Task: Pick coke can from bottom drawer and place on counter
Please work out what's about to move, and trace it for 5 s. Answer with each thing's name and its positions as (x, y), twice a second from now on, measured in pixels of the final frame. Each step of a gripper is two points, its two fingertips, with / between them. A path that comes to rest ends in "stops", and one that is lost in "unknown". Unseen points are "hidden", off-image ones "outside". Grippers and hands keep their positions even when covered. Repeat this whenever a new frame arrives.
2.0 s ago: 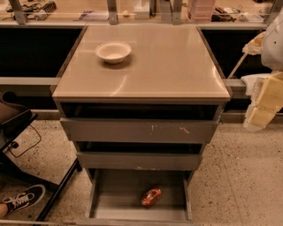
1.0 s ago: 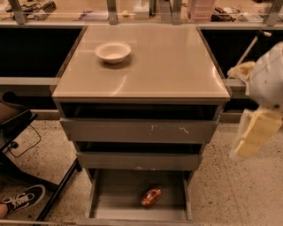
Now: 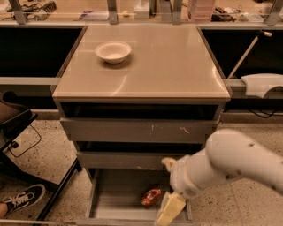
robot gripper: (159, 224)/(163, 161) (154, 224)/(161, 179) (150, 224)/(161, 178) (152, 214)/(168, 175) (152, 207)/(175, 175) (150, 204)/(174, 174) (148, 205)/(172, 181) (147, 207)/(170, 189) (146, 208)/(169, 191) (140, 208)/(163, 193) (138, 207)/(161, 194)

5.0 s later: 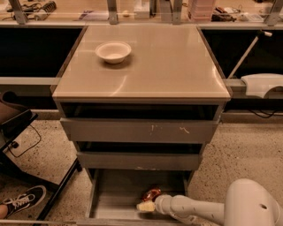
red coke can: (151, 197) (151, 197) (151, 196) (150, 195) (151, 195) (163, 191) (180, 183) (193, 174) (194, 173) (212, 167) (242, 149)
robot gripper: (138, 207)/(161, 194) (135, 205)/(161, 194) (134, 203)/(161, 193) (136, 202)/(160, 192) (138, 201)/(158, 192) (150, 198)/(170, 189) (167, 190)/(189, 181) (180, 181)/(203, 172) (180, 180)/(204, 171) (197, 172)/(221, 164) (223, 154)/(249, 147)

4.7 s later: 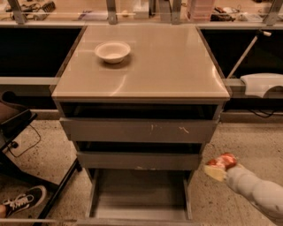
red coke can: (221, 164) (253, 141) (263, 124) (263, 108) (264, 81) (270, 42) (262, 20) (227, 25) (184, 49) (157, 66) (150, 64)
robot gripper: (205, 169)/(230, 162) (232, 147)/(258, 140) (240, 130)/(267, 123) (239, 116)/(266, 108) (240, 90)/(266, 83) (247, 50)/(273, 45) (240, 31)/(264, 24) (208, 38)/(230, 27) (169, 60)/(187, 47) (144, 75)/(160, 62) (138, 76)/(154, 64)

